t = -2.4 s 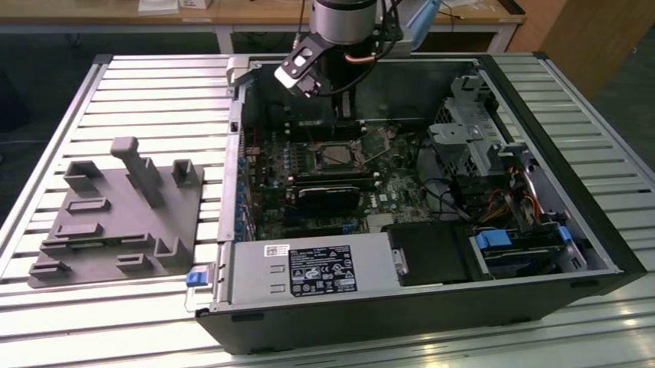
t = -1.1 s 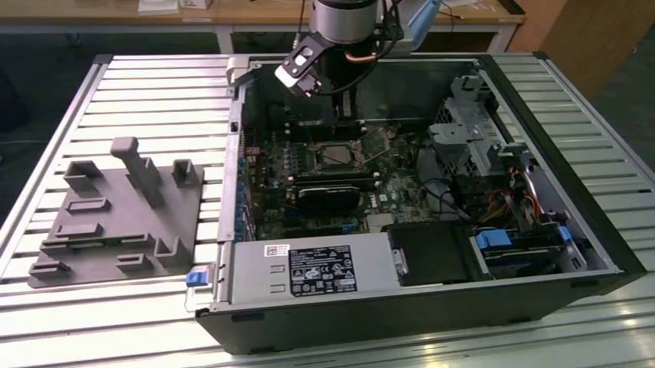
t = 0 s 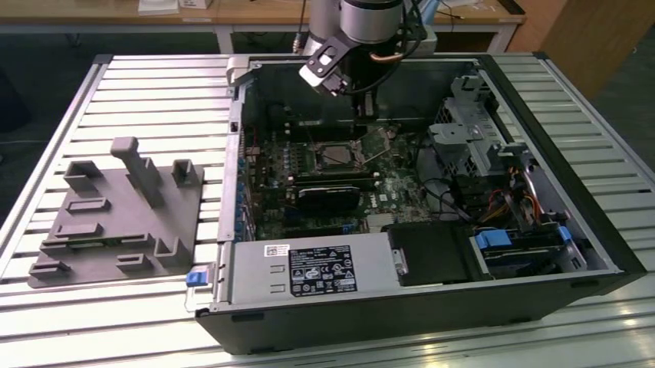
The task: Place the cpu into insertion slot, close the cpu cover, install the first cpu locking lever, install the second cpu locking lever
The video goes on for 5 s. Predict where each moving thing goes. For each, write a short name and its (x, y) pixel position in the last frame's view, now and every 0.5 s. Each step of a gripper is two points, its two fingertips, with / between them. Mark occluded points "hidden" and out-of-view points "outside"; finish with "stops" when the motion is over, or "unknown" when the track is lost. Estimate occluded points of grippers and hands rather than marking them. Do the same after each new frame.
gripper: (357, 137)/(357, 137) (368, 137)/(367, 137) (377, 136)/(377, 136) (386, 136)/(386, 136) (393, 136)/(393, 135) (397, 136)/(397, 136) (397, 138)/(397, 138) (397, 141)/(397, 141) stops

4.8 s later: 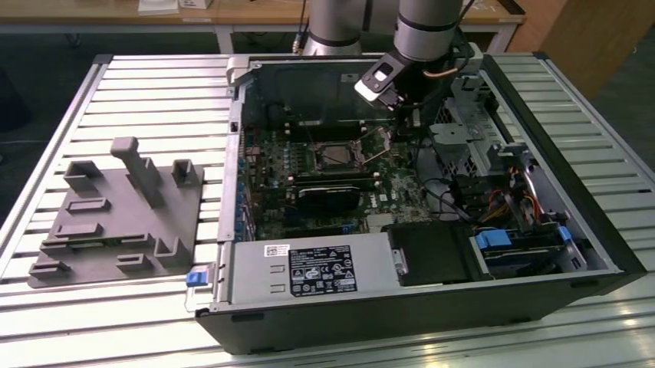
metal CPU locking lever: (380, 148) (379, 148) (378, 147) (376, 146) (374, 145) (374, 145) (371, 145) (366, 145) (362, 145) (357, 146) (354, 147)
gripper: (396, 145)/(396, 145) (395, 145)/(394, 145) (390, 146)/(390, 145) (385, 146)/(385, 146) (383, 146)/(382, 146) (382, 146)/(382, 146) (378, 146)/(378, 146) (372, 147)/(372, 146) (365, 147)/(365, 147) (358, 147)/(358, 147) (356, 148)/(356, 147)

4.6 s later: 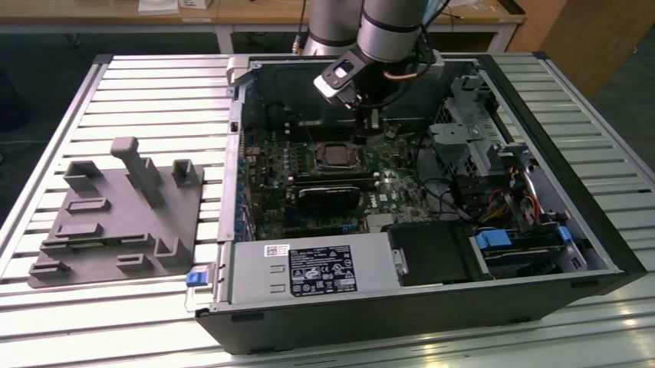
metal CPU locking lever: (356, 146) (354, 147) (352, 148) (349, 151) (346, 153) stops
gripper: (358, 147)/(358, 147) (355, 148)/(355, 148) (352, 149)/(352, 149) (346, 151)/(346, 151) (342, 154)/(342, 154) stops

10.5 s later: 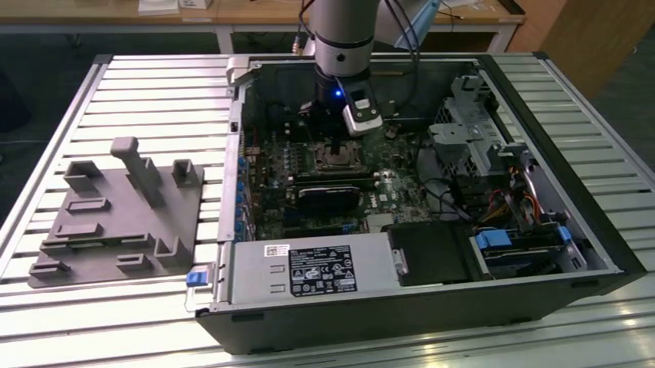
metal CPU locking lever: (343, 155) (343, 155) (343, 155) (343, 155) (341, 158) (338, 160) (336, 163) stops
gripper: (336, 155)/(336, 155) (336, 155)/(336, 155) (337, 155)/(336, 155) (336, 155)/(335, 155) (331, 156)/(331, 156) (326, 157)/(326, 157) (323, 158)/(323, 158) stops

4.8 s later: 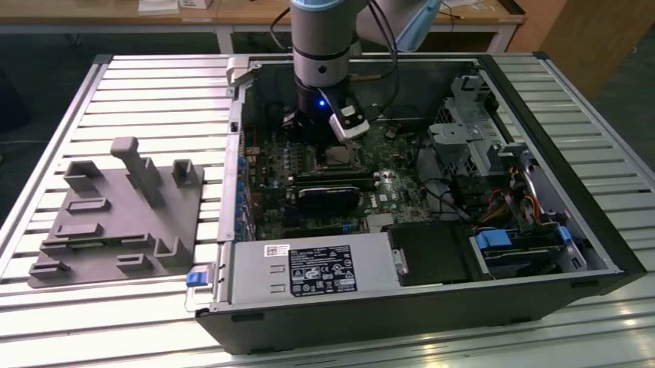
gripper: (322, 161)/(321, 161) (322, 159)/(321, 159) (322, 156)/(322, 156) (324, 155)/(324, 155) (334, 155)/(333, 155) (337, 154)/(337, 154) (337, 152)/(337, 152) (337, 149)/(337, 149) stops

